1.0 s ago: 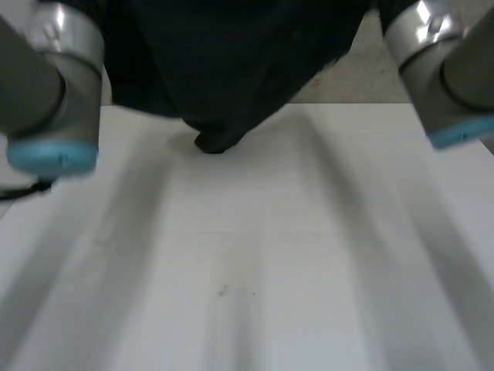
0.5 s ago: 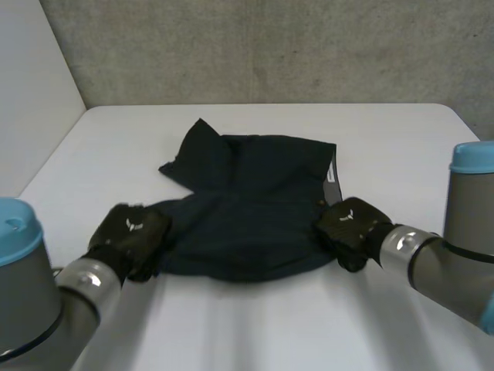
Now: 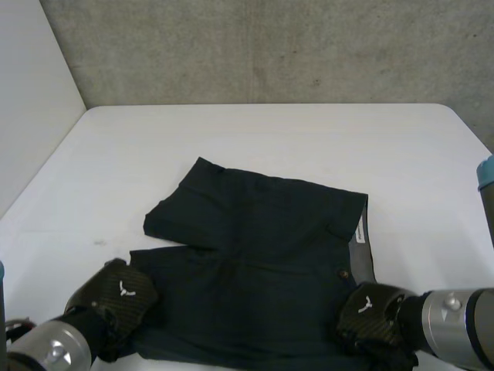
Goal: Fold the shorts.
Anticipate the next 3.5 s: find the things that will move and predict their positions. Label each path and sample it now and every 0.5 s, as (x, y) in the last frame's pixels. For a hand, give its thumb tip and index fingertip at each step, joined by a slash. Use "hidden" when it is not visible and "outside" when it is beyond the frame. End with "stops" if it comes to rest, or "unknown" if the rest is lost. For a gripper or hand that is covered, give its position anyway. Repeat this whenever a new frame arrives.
dark shorts: (255, 272) (270, 222) (272, 212) (272, 213) (275, 217) (256, 223) (246, 225) (251, 228)
left robot hand: (142, 320)/(149, 299) (195, 155)/(202, 134) (207, 171)/(219, 118) (176, 209)/(189, 136) (169, 200)/(178, 125) (164, 187)/(171, 109) (201, 193)/(214, 127) (217, 232)/(225, 178)
right robot hand: (347, 346)/(338, 330) (356, 197)/(343, 174) (360, 203)/(340, 156) (350, 256)/(338, 214) (339, 197)/(321, 166) (270, 204)/(251, 176) (269, 214)/(248, 165) (299, 219)/(276, 174)

